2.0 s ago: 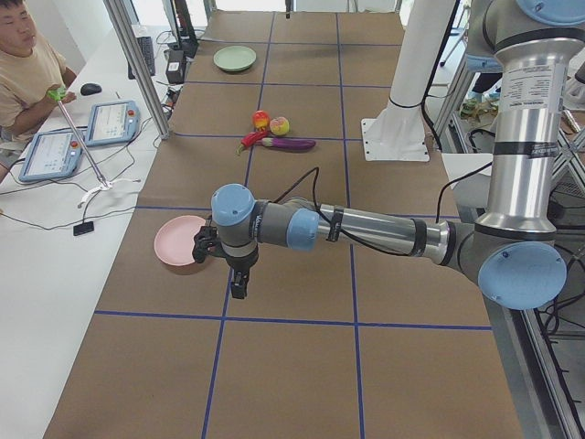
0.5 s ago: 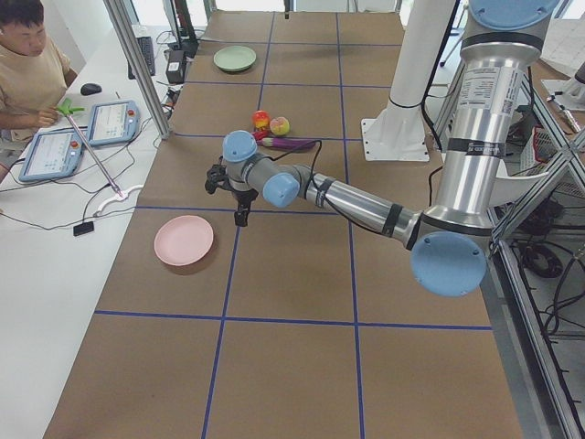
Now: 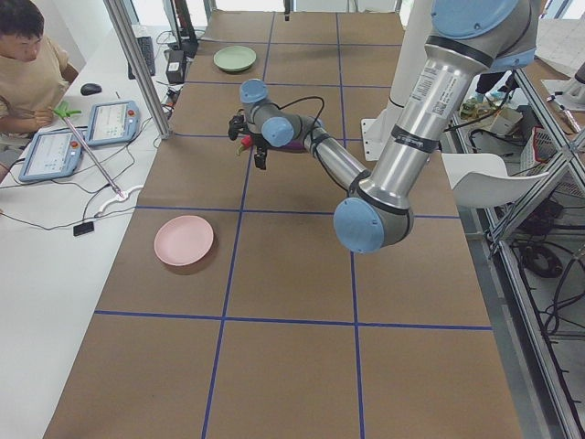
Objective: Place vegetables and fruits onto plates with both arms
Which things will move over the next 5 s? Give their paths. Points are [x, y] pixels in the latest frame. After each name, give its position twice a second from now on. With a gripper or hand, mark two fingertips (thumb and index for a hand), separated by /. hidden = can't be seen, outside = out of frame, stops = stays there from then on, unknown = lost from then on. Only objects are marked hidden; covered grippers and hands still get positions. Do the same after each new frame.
purple eggplant: [288, 144] [288, 144] [288, 144] [288, 144] [288, 144] [288, 145] [275, 140] [246, 169] [214, 206] [182, 228] [179, 244]
hand on the left: [49, 112]/[53, 117] [43, 114]/[47, 119] [37, 115]/[40, 120] [32, 116]/[35, 122] outside outside outside outside outside outside outside
robot's left gripper: [262, 169]/[268, 150] [274, 142]/[279, 127] [279, 142]/[284, 128] [279, 146]/[284, 133] [279, 150]/[283, 138] [281, 150]/[283, 143] [269, 144]/[270, 138] [248, 168]/[247, 162] [208, 217]/[205, 211] [179, 236]/[176, 230] [172, 246]/[166, 231]
robot's right gripper: [288, 22]/[286, 15] [288, 25]/[286, 19] [288, 26]/[286, 19] [288, 26]/[286, 20] [288, 26]/[287, 20] [288, 26]/[287, 20] [288, 27]/[286, 21] [290, 32]/[287, 27] [291, 39]/[288, 34] [291, 41]/[288, 36] [287, 48]/[284, 42]

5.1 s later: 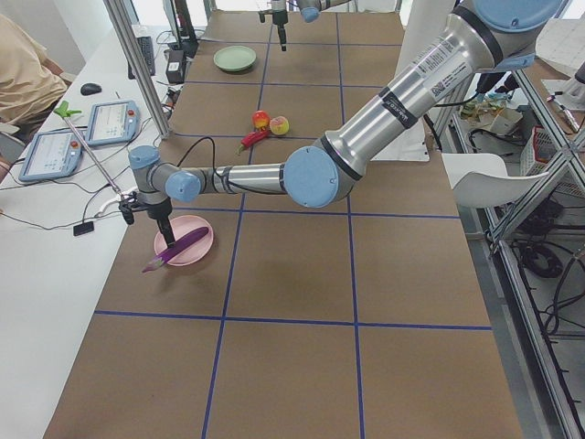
red-yellow pomegranate: [261, 120] [261, 120] [261, 120] [261, 120] [261, 120] [261, 120] [259, 118] [257, 115] [245, 96] [229, 70] [223, 55]
robot's left gripper: [171, 245]/[165, 229] [173, 217]/[167, 198] [197, 185]/[190, 167] [210, 172]/[201, 156] [211, 170]/[202, 154] [215, 171]/[206, 155] [218, 171]/[209, 156] [219, 169]/[210, 153] [236, 152]/[226, 138] [262, 139]/[250, 127] [258, 143]/[246, 130]
robot's right gripper: [285, 51]/[283, 46] [280, 76]/[282, 69] [276, 101]/[284, 93] [265, 111]/[277, 106] [259, 111]/[273, 109] [255, 116]/[270, 115] [254, 117]/[268, 117] [251, 114]/[263, 115] [238, 95]/[250, 96] [222, 68]/[233, 66] [217, 45]/[226, 40]

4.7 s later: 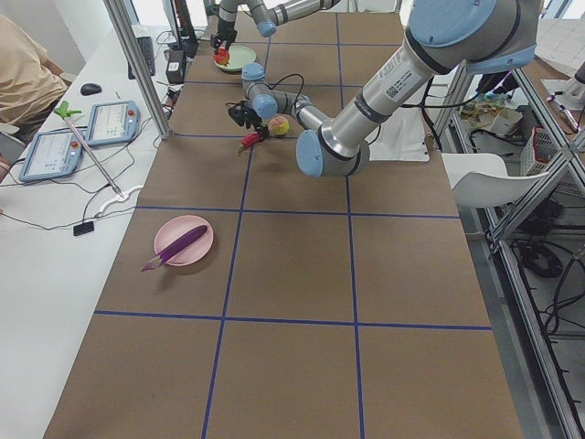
red chili pepper: [253, 138] [246, 133] [238, 129] [228, 126] [191, 152] [165, 193] [162, 221] [162, 236] stops
red-yellow pomegranate: [221, 57] [226, 54] [230, 51] [233, 49] [221, 56] stops
robot's left gripper: [261, 141]/[249, 128] [256, 143]/[246, 132] [251, 140]/[246, 135] [229, 131]/[225, 126] [189, 159]/[185, 153] [164, 201]/[159, 196] [157, 229]/[151, 223] [157, 221]/[143, 206] [164, 205]/[149, 190] [176, 192]/[161, 176] [185, 183]/[170, 167]
robot's right gripper: [218, 55]/[227, 52] [222, 39]/[230, 34] [229, 41]/[236, 35] [230, 47]/[237, 40] [230, 47]/[238, 40] [242, 62]/[252, 57] [270, 81]/[280, 77] [284, 100]/[295, 95] [274, 114]/[288, 110] [269, 119]/[284, 116] [268, 122]/[283, 119]

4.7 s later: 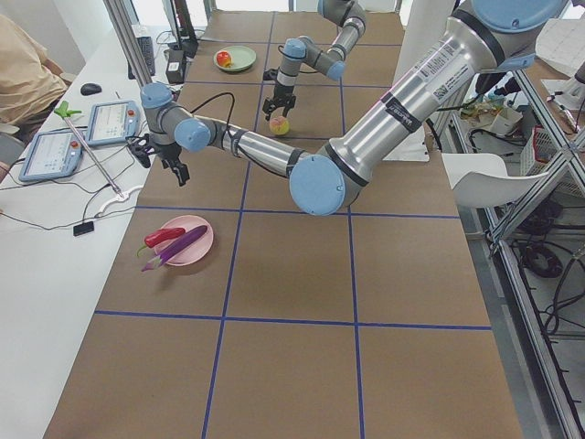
yellow-pink peach: [279, 126] [279, 126] [279, 125] [278, 120] [276, 108] [273, 96] [258, 79] [243, 60] [233, 49] [235, 53] [236, 54]
robot's left gripper: [182, 185]/[167, 169] [188, 181]/[173, 165] [190, 178]/[174, 163] [191, 175]/[175, 161] [192, 175]/[176, 160] [193, 173]/[177, 158] [193, 167]/[178, 151] [194, 164]/[178, 148] [195, 163]/[179, 148] [196, 162]/[180, 147] [199, 172]/[187, 154]
robot's right gripper: [268, 120]/[284, 117] [269, 124]/[284, 120] [269, 124]/[284, 120] [274, 124]/[287, 120] [276, 122]/[288, 118] [269, 101]/[281, 97] [237, 68]/[248, 62] [225, 51]/[234, 44] [229, 49]/[237, 42] [234, 50]/[243, 42] [237, 48]/[246, 39]

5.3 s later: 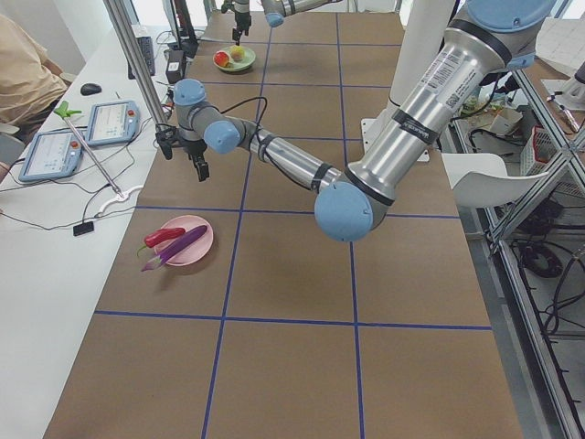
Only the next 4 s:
robot's left gripper: [208, 196]/[204, 174] [247, 228]/[252, 204] [287, 243]/[292, 217] [291, 253]/[295, 226] [286, 257]/[290, 230] [276, 256]/[281, 229] [276, 253]/[280, 227] [275, 259]/[280, 232] [277, 275]/[279, 247]
robot's right gripper: [242, 39]/[249, 30] [264, 16]/[266, 9] [290, 11]/[290, 4] [290, 11]/[290, 4] [286, 7]/outside stops

